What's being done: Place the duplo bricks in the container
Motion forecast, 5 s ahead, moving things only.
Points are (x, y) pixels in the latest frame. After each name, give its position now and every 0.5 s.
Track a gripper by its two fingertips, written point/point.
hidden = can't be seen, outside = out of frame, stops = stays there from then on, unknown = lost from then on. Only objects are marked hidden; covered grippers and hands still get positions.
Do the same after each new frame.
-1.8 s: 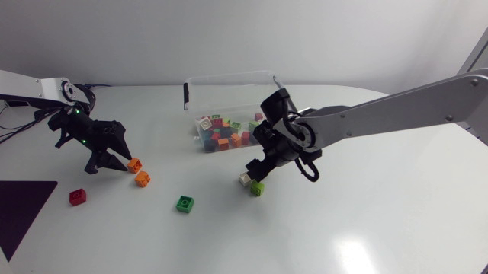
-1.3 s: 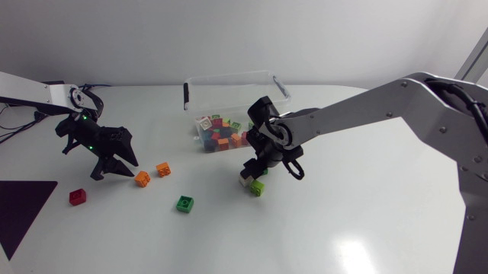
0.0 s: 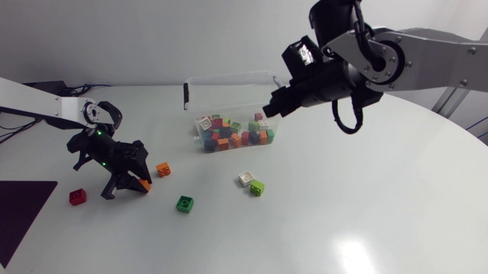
orange duplo brick: (163, 169) (163, 169) (163, 169) (163, 169) (163, 169) (163, 169) (163, 169) (164, 171) (163, 155) (175, 104) (203, 104)
orange duplo brick: (143, 185) (134, 181) (175, 117) (215, 78) (239, 117) (241, 122) stops
lime green duplo brick: (257, 188) (257, 188) (257, 188) (257, 188) (257, 188) (257, 188) hidden (268, 109) (263, 95) hidden (245, 126)
robot's left gripper: (152, 186)/(148, 195) (143, 183)/(139, 191) (182, 115)/(182, 123) (219, 73)/(222, 79) (206, 55)/(221, 76) (158, 85)/(169, 112) (157, 147)/(161, 170) (166, 167)/(169, 182) (164, 169)/(165, 175) (176, 101)/(179, 108) (205, 64)/(215, 76)
robot's right gripper: (271, 108)/(281, 102) (246, 89)/(256, 85) (250, 91)/(274, 80) (265, 147)/(290, 128) (256, 199)/(274, 177) (252, 200)/(265, 182) (258, 194)/(263, 188) (267, 141)/(273, 135) (257, 93)/(264, 89) (248, 88)/(254, 85) (242, 94)/(259, 85)

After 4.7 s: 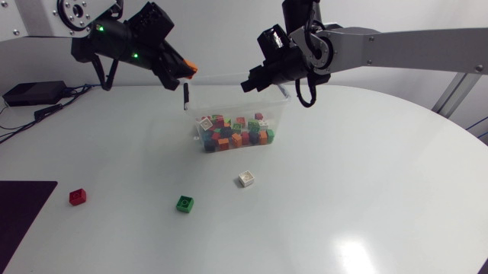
orange duplo brick: (188, 69) (213, 126) (213, 130) stops
green duplo brick: (185, 204) (185, 204) (185, 204) (185, 198) (185, 187) (186, 176) (197, 105) hidden (212, 116) stops
white duplo brick: (246, 179) (246, 179) (246, 179) (246, 179) (247, 178) (247, 177) hidden hidden hidden (239, 123) (239, 123)
robot's left gripper: (190, 71)/(195, 78) (195, 65)/(211, 85) (175, 154)/(174, 188) (190, 191)/(181, 220) (189, 207)/(186, 218) (190, 176)/(187, 188) (199, 105)/(201, 116) (209, 76)/(215, 83) (196, 51)/(218, 65) (152, 22)/(182, 35) (96, 30)/(133, 42)
robot's right gripper: (249, 85)/(255, 82) (245, 98)/(268, 86) (249, 149)/(274, 131) (245, 181)/(268, 165) (240, 183)/(261, 169) (244, 182)/(253, 176) (253, 139)/(262, 134) (252, 98)/(262, 94) (244, 78)/(253, 75) (233, 90)/(255, 82) (284, 74)/(315, 62)

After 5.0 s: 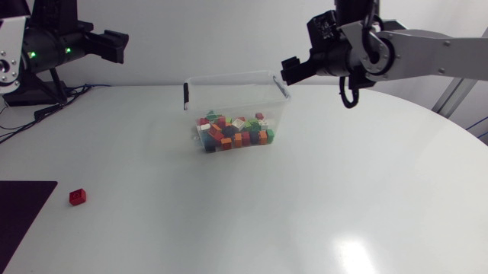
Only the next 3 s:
robot's left gripper: (96, 30)/(133, 42) (65, 56)/(106, 66) (53, 81)/(96, 92) (47, 106)/(92, 116) (49, 135)/(94, 142) (58, 160)/(100, 164) unknown
robot's right gripper: (284, 74)/(315, 62) (353, 77)/(396, 64) (400, 106)/(456, 92) (418, 142)/(479, 130) (403, 164)/(458, 155) (386, 168)/(432, 165) unknown

